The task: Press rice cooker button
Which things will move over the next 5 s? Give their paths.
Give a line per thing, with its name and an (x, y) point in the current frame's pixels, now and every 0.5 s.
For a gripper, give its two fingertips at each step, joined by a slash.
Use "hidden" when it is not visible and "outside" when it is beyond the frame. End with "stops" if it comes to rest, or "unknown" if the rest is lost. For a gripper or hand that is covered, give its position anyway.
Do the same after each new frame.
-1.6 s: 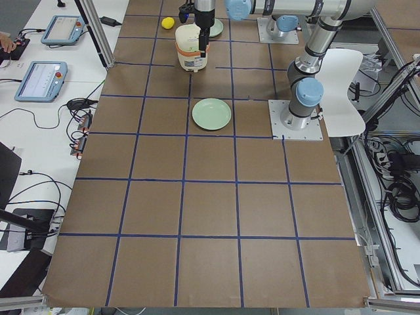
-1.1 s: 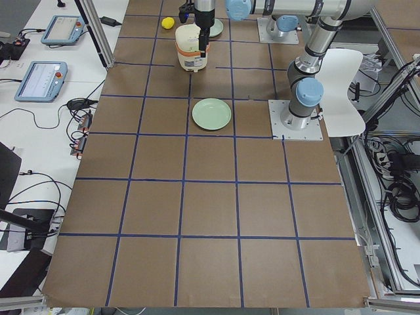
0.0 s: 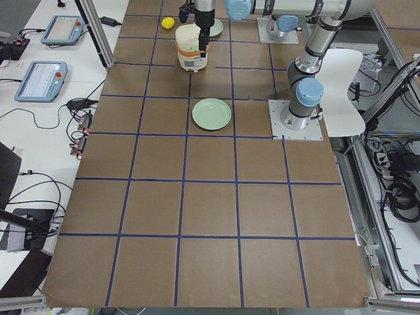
left gripper: outside outside outside (190, 8)/(190, 7) (190, 14)/(190, 13) (190, 17)/(190, 16) (190, 21)/(190, 19) (190, 24)/(190, 23) stops

